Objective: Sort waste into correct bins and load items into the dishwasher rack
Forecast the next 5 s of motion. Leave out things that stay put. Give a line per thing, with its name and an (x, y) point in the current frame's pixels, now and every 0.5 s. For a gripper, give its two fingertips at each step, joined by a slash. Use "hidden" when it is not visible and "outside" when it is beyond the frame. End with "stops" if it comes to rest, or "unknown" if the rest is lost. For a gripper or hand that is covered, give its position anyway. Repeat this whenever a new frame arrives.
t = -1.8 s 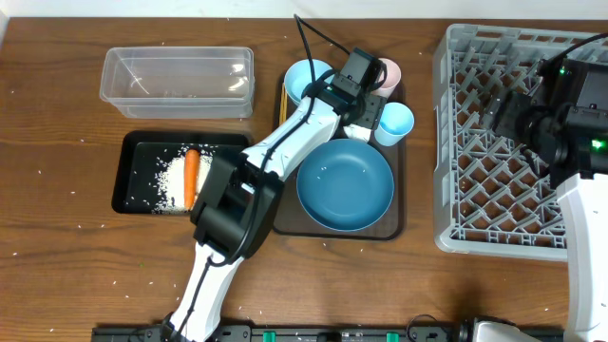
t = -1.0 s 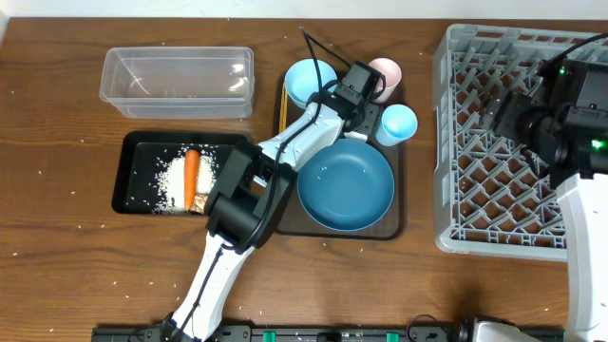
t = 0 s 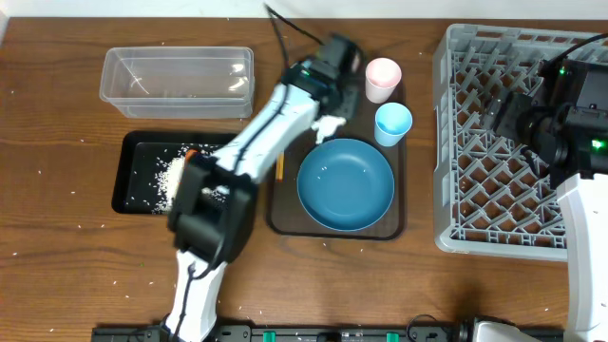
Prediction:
crumpled white napkin: (328, 125) hidden hidden hidden hidden hidden hidden (147, 108) stops
yellow-green wrapper: hidden hidden hidden (187, 17) (199, 31) (185, 72) (171, 95) stops
robot's left gripper: (334, 96)/(335, 96) (260, 61)/(261, 61) (205, 40)/(207, 40) (200, 50)/(201, 50) (201, 63)/(201, 63) (174, 78)/(186, 89) (158, 54)/(192, 84) (160, 35)/(209, 43) (272, 84)/(313, 100) (280, 85)/(324, 97) (345, 104)/(384, 119)
robot's right gripper: (486, 102)/(529, 119) (486, 102)/(529, 119) (486, 102)/(529, 119) (486, 102)/(529, 119) (485, 102)/(529, 119) (485, 102)/(529, 119) (485, 102)/(529, 119) (486, 101)/(529, 118) (477, 99)/(523, 116) (435, 95)/(478, 102) (450, 100)/(492, 109)

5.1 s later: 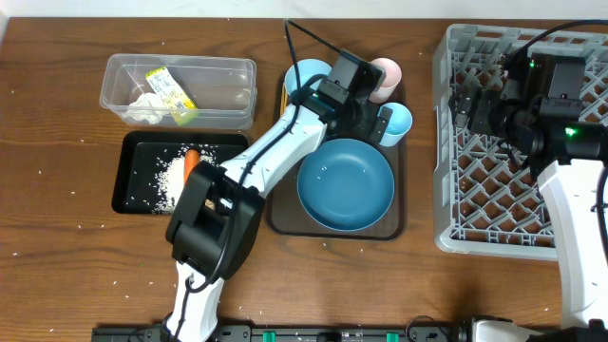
light blue cup: (392, 123) (385, 127) (381, 128) (374, 108) (357, 89) (347, 85) (344, 83) (349, 81) (368, 75) (413, 65) (444, 85)
robot's left gripper: (349, 106)/(387, 121) (356, 118)/(377, 126) (368, 121)/(369, 121) (368, 102)/(369, 102) (341, 75)/(341, 75) (343, 77)/(343, 77) (340, 75)/(340, 75) (341, 75)/(341, 76) (343, 74)/(344, 76) (342, 72)/(344, 74) (313, 95)/(321, 94)
robot's right gripper: (452, 100)/(494, 110) (452, 101)/(494, 111) (454, 101)/(496, 111) (447, 100)/(491, 109) (399, 81)/(427, 66) (356, 96)/(367, 79) (348, 97)/(355, 84) (347, 97)/(353, 85) (374, 88)/(380, 80) (425, 73)/(434, 72) (449, 89)/(466, 97)

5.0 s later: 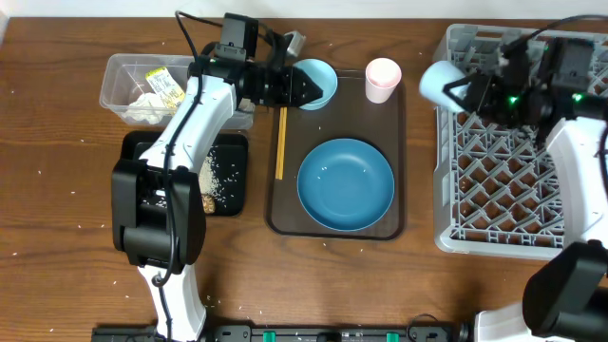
light blue cup: (446, 86) (482, 137) (493, 167) (487, 176) (481, 183) (471, 189) stops
robot's left gripper: (311, 96)/(319, 95) (293, 109)/(302, 108) (291, 109)/(300, 108) (290, 110)/(299, 109) (288, 114)/(297, 113) (288, 114)/(297, 113) (333, 70)/(341, 72) (354, 70)/(373, 75) (365, 77)/(390, 83) (364, 85)/(385, 90) (351, 67)/(376, 73)
robot's right gripper: (453, 88)/(470, 96) (486, 129)/(509, 140) (488, 162)/(513, 171) (481, 168)/(506, 177) (474, 177)/(499, 185) (463, 169)/(511, 184) (466, 151)/(515, 167) (463, 151)/(513, 166) stops

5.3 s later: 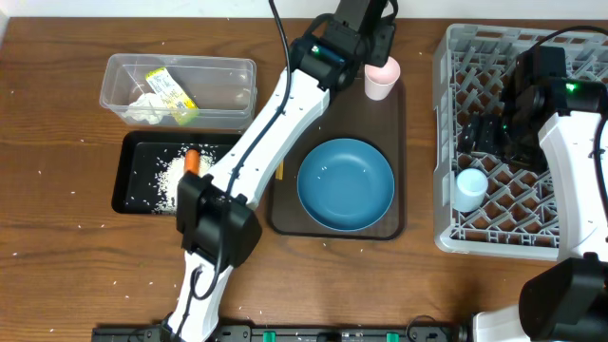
pink cup: (381, 78) (373, 85) (373, 90) (369, 97) (346, 61) (346, 52) (362, 61) (364, 64) (388, 63) (428, 68) (467, 101)
robot's left gripper: (356, 26)/(383, 32) (348, 76)/(369, 81) (360, 83)/(362, 83) (352, 100)/(353, 100) (337, 57)/(337, 57) (344, 54)/(344, 54) (363, 65)/(363, 65) (367, 67)/(367, 67) (366, 68)/(368, 67) (359, 69)/(366, 68) (321, 90)/(336, 90)
robot's right gripper: (461, 148)/(511, 163) (457, 149)/(506, 163) (456, 149)/(506, 162) (447, 134)/(494, 147) (397, 97)/(427, 93) (358, 91)/(376, 69) (357, 82)/(373, 60) (354, 80)/(364, 62) (371, 75)/(382, 61) (424, 79)/(439, 76) (459, 106)/(482, 112)

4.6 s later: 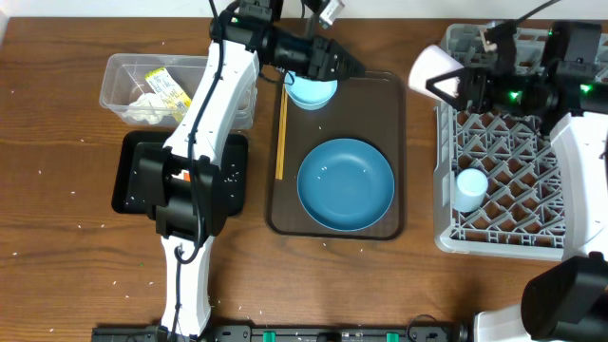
pink cup: (437, 73) (474, 108) (498, 130) (495, 133) (487, 135) (479, 138) (471, 143) stops
robot's left gripper: (354, 72)/(363, 72) (317, 94)/(332, 95) (311, 103)/(327, 103) (311, 103)/(327, 103) (311, 103)/(327, 103) (311, 103)/(327, 103) (311, 103)/(327, 103) (306, 103)/(323, 103) (308, 80)/(331, 92) (317, 95)/(338, 111) (317, 97)/(337, 113)
robot's right gripper: (431, 84)/(448, 83) (466, 113)/(491, 120) (487, 131)/(515, 139) (485, 133)/(512, 142) (477, 137)/(503, 144) (469, 136)/(497, 144) (463, 130)/(501, 141) (450, 108)/(489, 117) (409, 94)/(453, 94) (413, 97)/(459, 97) (416, 98)/(462, 98)

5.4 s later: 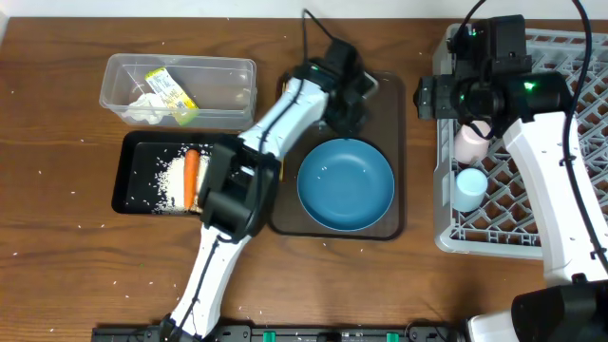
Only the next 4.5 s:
light blue bowl: hidden hidden (357, 123) (356, 123) (355, 123) (354, 123) (353, 123) (421, 73) (511, 38) (561, 39)
robot's left gripper: (340, 115)/(359, 131) (371, 136)/(388, 155) (346, 106)/(370, 124) (269, 67)/(310, 76) (266, 73)/(311, 81) (266, 74)/(311, 81) (266, 73)/(311, 81) (247, 69)/(292, 79) (223, 60)/(270, 71) (222, 60)/(268, 70)
robot's right gripper: (418, 97)/(464, 98) (426, 97)/(473, 99) (426, 90)/(473, 92) (394, 88)/(433, 89) (377, 111)/(400, 112) (368, 121)/(378, 121) (373, 126)/(373, 126) (438, 68)/(438, 68) (568, 32)/(568, 32) outside

